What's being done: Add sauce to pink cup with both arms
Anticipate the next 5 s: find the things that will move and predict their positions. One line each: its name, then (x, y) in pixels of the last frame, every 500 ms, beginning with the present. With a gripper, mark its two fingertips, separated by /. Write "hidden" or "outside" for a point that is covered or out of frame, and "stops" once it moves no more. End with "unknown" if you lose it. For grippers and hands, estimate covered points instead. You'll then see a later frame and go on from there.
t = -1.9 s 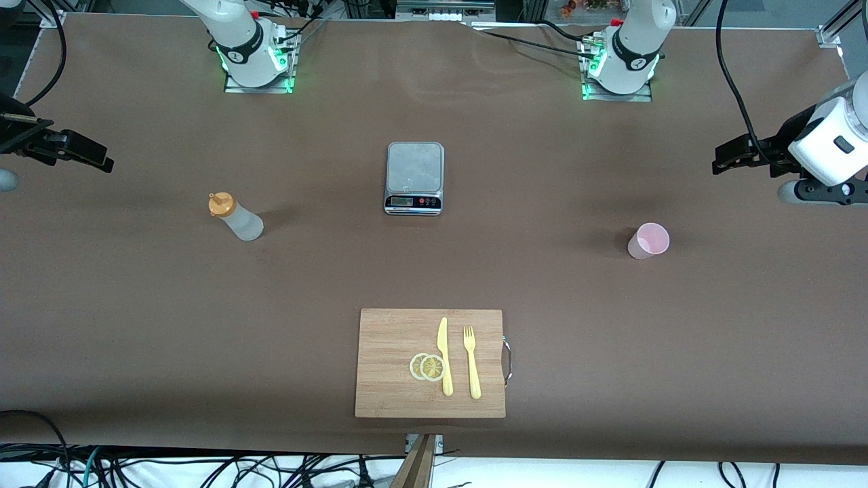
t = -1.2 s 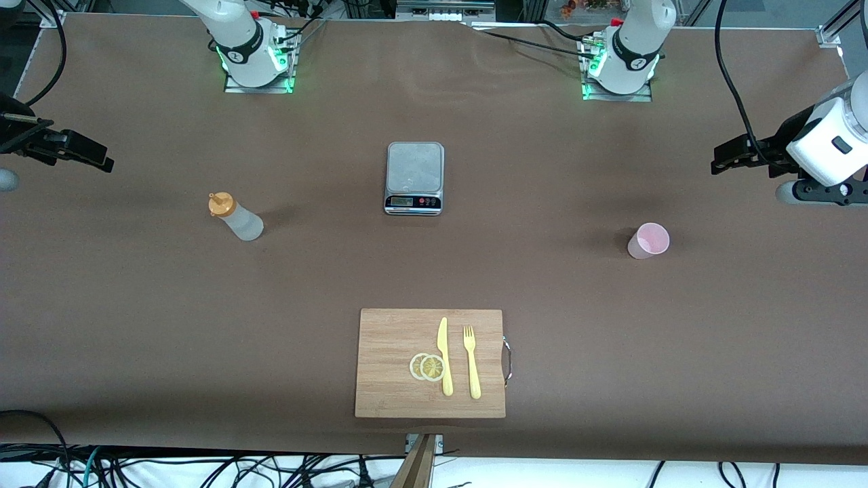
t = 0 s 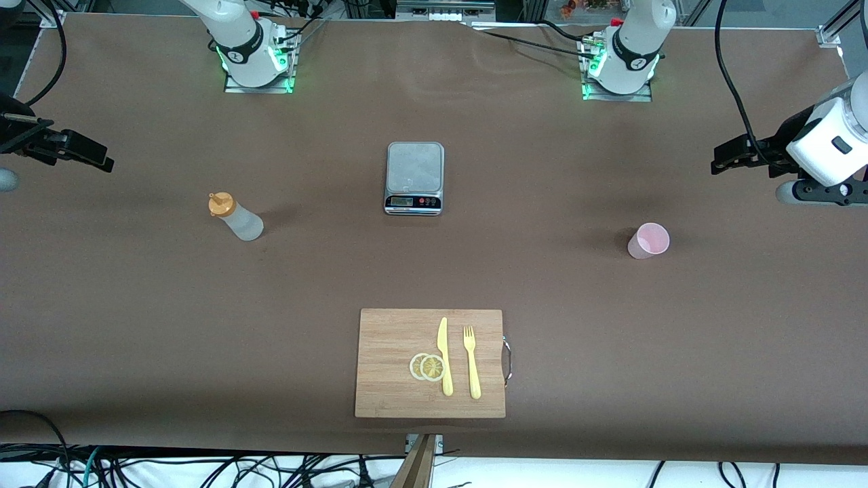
robot's left gripper: (715, 168)/(767, 171) (714, 169)/(767, 171) (713, 170)/(766, 172) (716, 174)/(769, 177) (710, 189)/(760, 190) (697, 238)/(741, 238) (683, 254)/(725, 256) (669, 253)/(707, 256) (656, 248)/(691, 251) (655, 247)/(682, 249) (666, 248)/(670, 248)

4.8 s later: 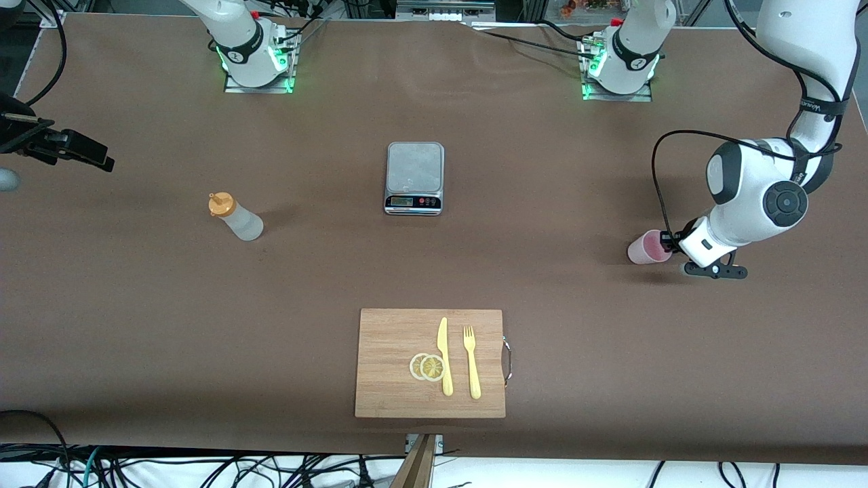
pink cup: (650, 247) (628, 245) (607, 243) (535, 219) (460, 191) hidden hidden hidden (415, 163) stops
robot's left gripper: (664, 248)/(673, 249) (664, 247)/(666, 247) (641, 246)/(643, 246) (552, 225)/(553, 225) (464, 182)/(465, 183) (433, 168)/(434, 168) (429, 162)/(430, 162) (416, 157)/(436, 164) (460, 163)/(504, 172) (650, 190)/(698, 188) (732, 172)/(783, 170)
robot's right gripper: (57, 160)/(109, 166) (57, 160)/(109, 166) (57, 160)/(109, 166) (57, 160)/(109, 166) (57, 160)/(109, 166) (57, 160)/(109, 166) (57, 160)/(109, 166) (58, 160)/(109, 166) (75, 178)/(126, 173) (112, 211)/(143, 183) (153, 226)/(161, 189)

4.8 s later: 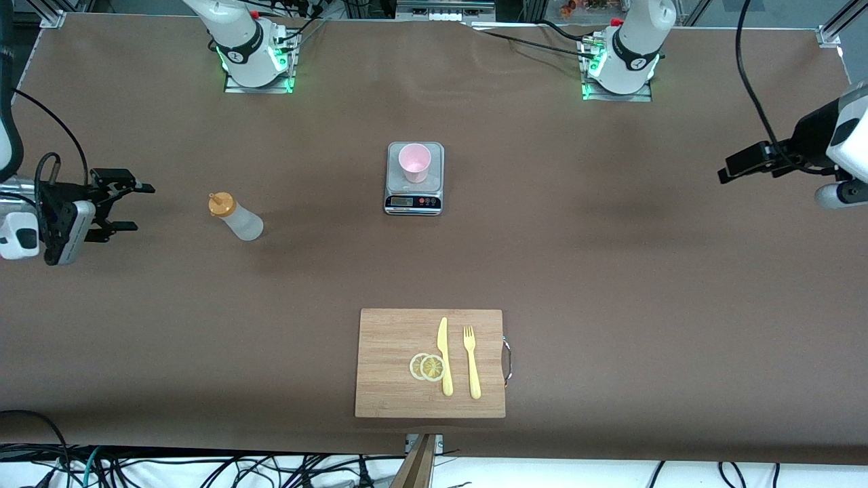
sauce bottle with orange cap: (237, 217) (237, 217) (237, 217) (237, 217) (238, 218) (240, 219) (252, 224) (277, 220) (315, 207) hidden (351, 175)
robot's right gripper: (136, 225)/(152, 190) (170, 233)/(171, 194) (205, 241)/(204, 204) (227, 232)/(225, 198) (252, 234)/(248, 201) (260, 227)/(256, 205) (272, 225)/(267, 209) (289, 224)/(285, 212) (318, 211)/(314, 199) (339, 198)/(336, 186) (348, 182)/(345, 170)

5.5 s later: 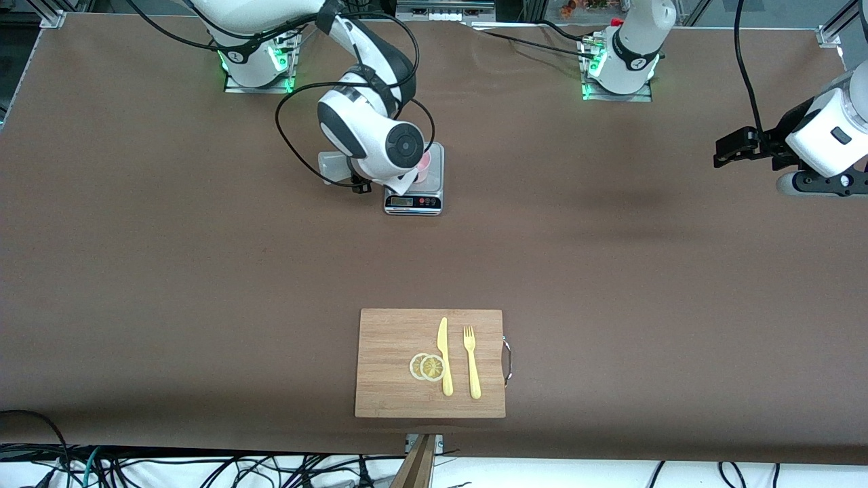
sauce bottle with orange cap: (357, 165) (359, 161) (360, 161) (358, 163) hidden (281, 216) (232, 221) (233, 214) stops
robot's right gripper: (349, 172)/(346, 159) (350, 167)/(347, 155) (352, 167)/(350, 154) (348, 175)/(345, 163) (340, 201)/(337, 189) (290, 223)/(286, 210) (254, 222)/(250, 210) (256, 213)/(252, 202) (257, 210)/(254, 199) (255, 219)/(247, 195) (237, 227)/(226, 195)

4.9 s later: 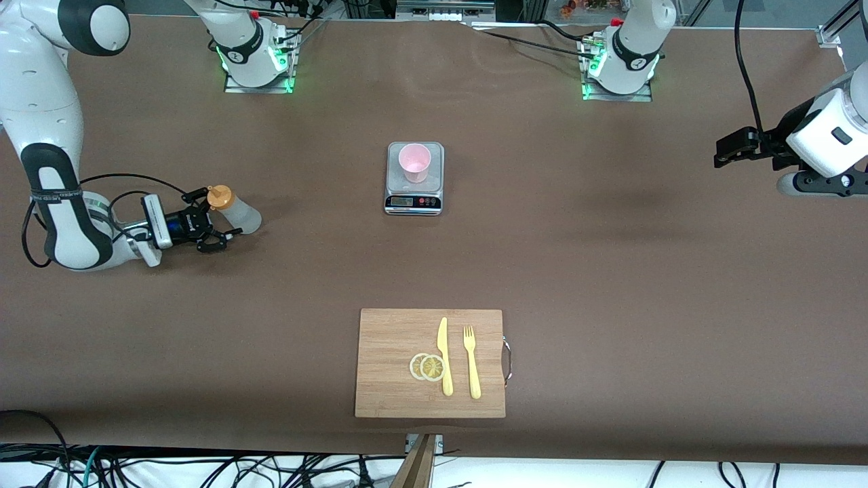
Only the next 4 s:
robot's right gripper: (242, 227)/(232, 195) (205, 230)/(193, 196) (149, 235)/(147, 194) (130, 224)/(148, 183) (131, 210)/(171, 182) (117, 197)/(166, 182) (84, 177)/(138, 175) (63, 171)/(118, 177) (53, 169)/(102, 176)

